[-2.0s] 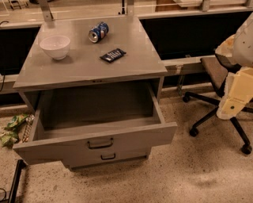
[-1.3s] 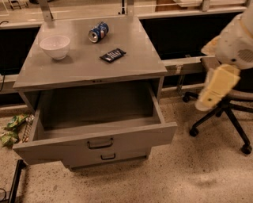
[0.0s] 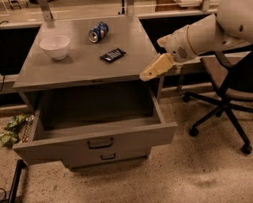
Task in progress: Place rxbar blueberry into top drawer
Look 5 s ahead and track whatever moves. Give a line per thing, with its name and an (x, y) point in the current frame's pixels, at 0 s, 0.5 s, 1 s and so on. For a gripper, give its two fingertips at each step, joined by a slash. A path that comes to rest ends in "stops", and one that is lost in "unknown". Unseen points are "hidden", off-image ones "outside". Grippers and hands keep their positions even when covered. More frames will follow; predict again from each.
robot gripper: (143, 78)/(159, 42) (131, 71)/(150, 40) (120, 66)/(141, 40) (109, 63)/(132, 41) (104, 62)/(128, 41) (103, 63)/(127, 41) (101, 62)/(125, 42) (101, 62)/(124, 44) (103, 61)/(123, 46) (106, 57)/(118, 48) (106, 57)/(118, 48)

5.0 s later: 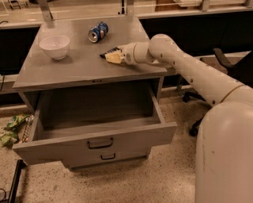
dark blue snack bar: (112, 54) (112, 54) (110, 53) (106, 51) (100, 44) (97, 66) (95, 77) (93, 93) (93, 106) (94, 114) (96, 119)
robot gripper: (106, 57)/(118, 48) (106, 57)/(118, 48) (104, 56)/(116, 47) (99, 53)/(112, 44) (93, 46)/(107, 36) (90, 70)/(104, 58) (88, 82)/(102, 69) (86, 97)/(101, 85) (86, 109)/(101, 98) (86, 116)/(102, 104) (84, 117)/(103, 103)

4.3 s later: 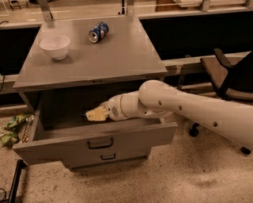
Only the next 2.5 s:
dark blue snack bar: (93, 113) (96, 117) (98, 122) (101, 125) (103, 125) (105, 126)
robot gripper: (87, 115)/(101, 104) (84, 117)/(102, 103) (82, 119)/(104, 102) (81, 113)/(103, 97) (82, 95)/(98, 82) (83, 76)/(94, 68)

